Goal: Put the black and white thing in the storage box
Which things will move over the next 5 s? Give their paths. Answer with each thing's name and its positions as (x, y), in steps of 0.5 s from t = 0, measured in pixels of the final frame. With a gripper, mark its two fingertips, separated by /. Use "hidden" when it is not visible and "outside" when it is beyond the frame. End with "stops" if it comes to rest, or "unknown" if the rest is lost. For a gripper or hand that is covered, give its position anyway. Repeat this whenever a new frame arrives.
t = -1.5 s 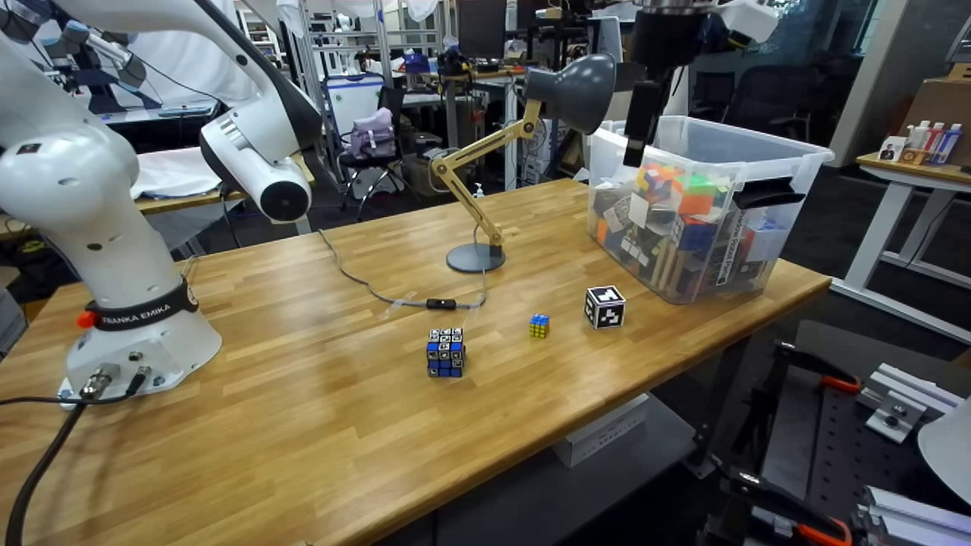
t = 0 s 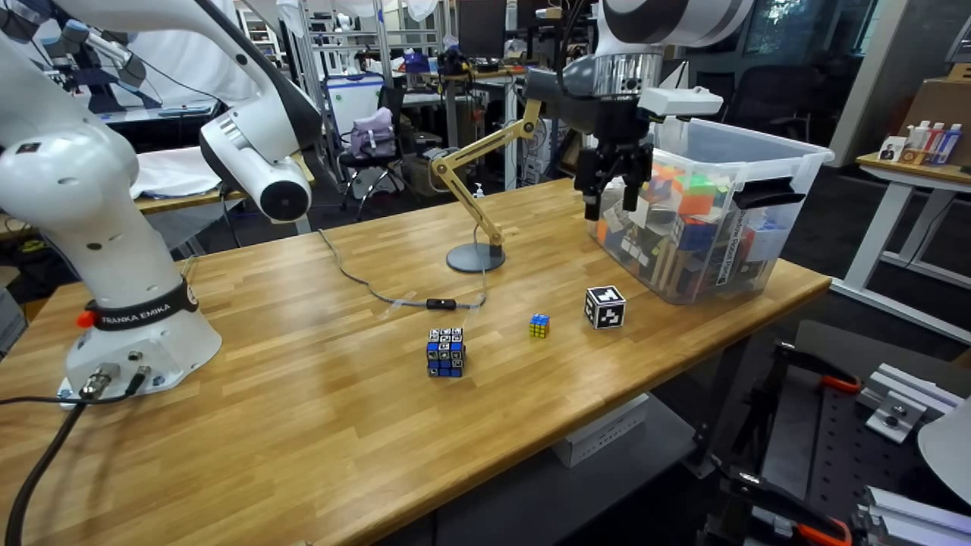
black and white patterned cube: (604, 306) (604, 306) (604, 306) (604, 306) (604, 306) (604, 306) (604, 306) (604, 306) (599, 308) (599, 300) (599, 265)
gripper: (627, 209)/(594, 219) (628, 211)/(595, 221) (632, 233)/(594, 237) (626, 244)/(587, 246) (626, 251)/(585, 254) (627, 286)/(585, 294) (621, 296)/(579, 304) (619, 307)/(576, 312) (614, 307)/(581, 311) (613, 302)/(584, 305) (610, 268)/(582, 271)

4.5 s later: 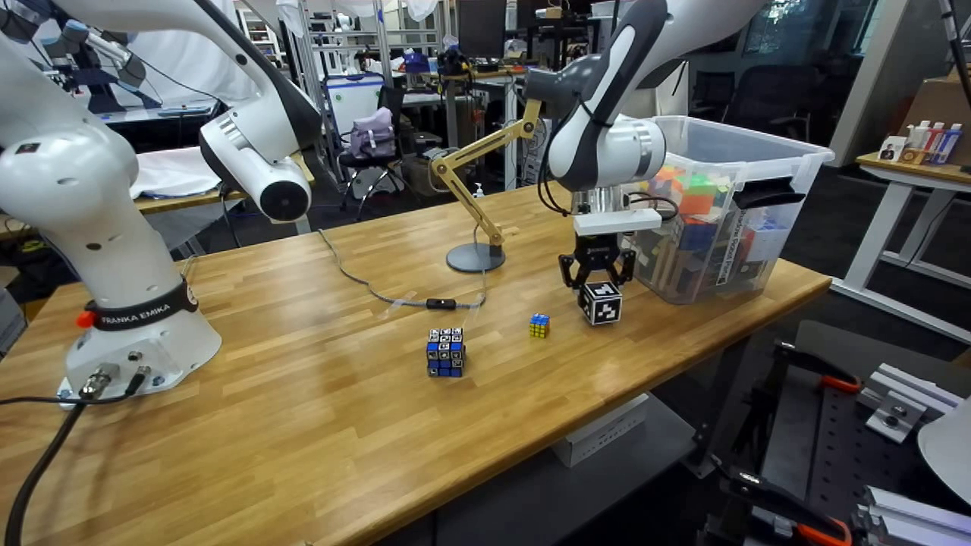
black and white patterned cube: (599, 302) (599, 268) (606, 219) (628, 181) (655, 145) (684, 109) (699, 99) (692, 98) (698, 95) stops
gripper: (613, 303)/(584, 306) (610, 271)/(582, 274) (611, 222)/(585, 224) (633, 185)/(607, 185) (664, 136)/(636, 130) (693, 111)/(664, 101) (711, 107)/(683, 93) (704, 107)/(676, 92) (704, 107)/(676, 93) (727, 96)/(701, 84) (710, 101)/(684, 90)

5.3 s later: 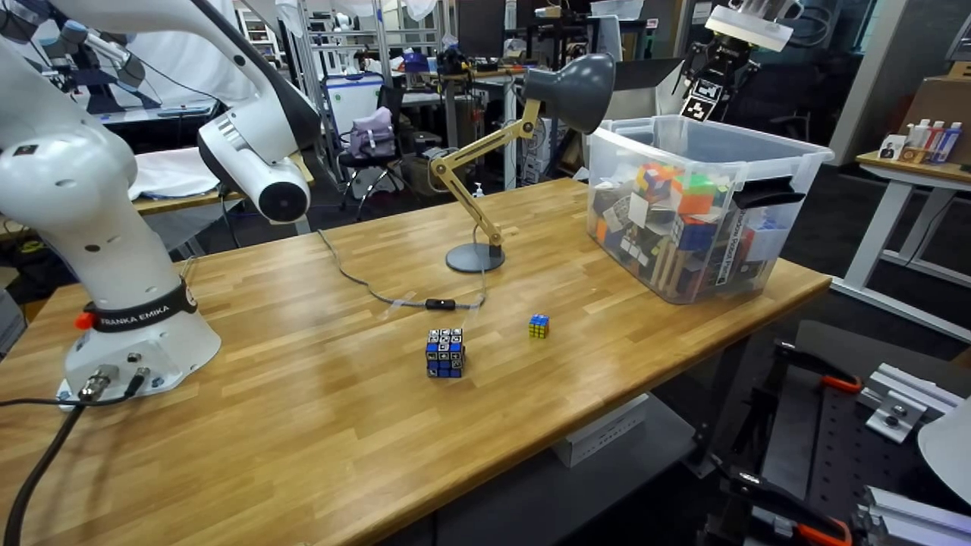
black and white patterned cube: (702, 100) (700, 97) (687, 100) (665, 121) (663, 127) (659, 131) hidden hidden hidden hidden hidden
gripper: (714, 107)/(689, 98) (713, 104)/(687, 94) (700, 107)/(675, 98) (675, 126)/(650, 119) (679, 130)/(654, 125) (671, 133)/(647, 129) (677, 127)/(641, 121) (687, 123)/(650, 116) (697, 94)/(659, 83) (714, 102)/(673, 88) (722, 90)/(678, 75)

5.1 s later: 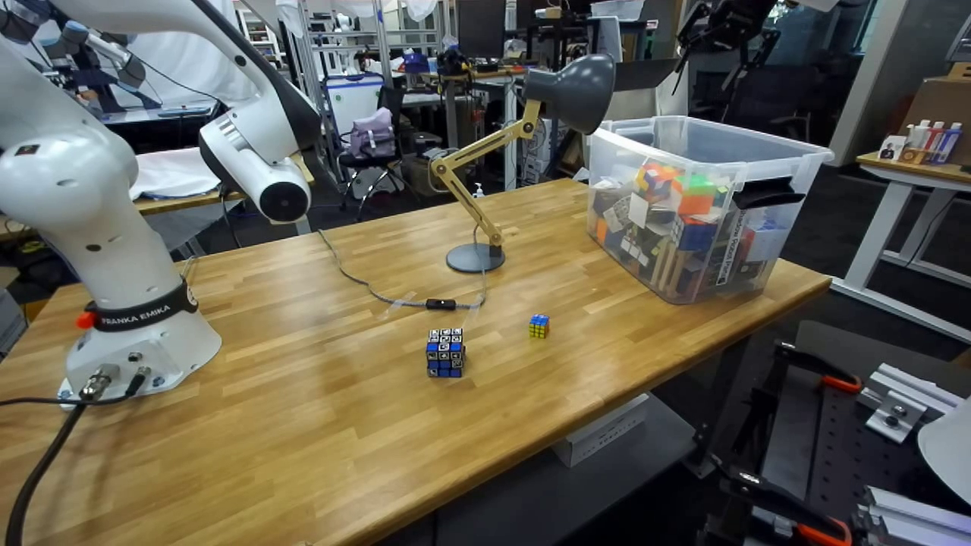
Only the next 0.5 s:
gripper: (724, 87)/(680, 72) (743, 80)/(698, 65)

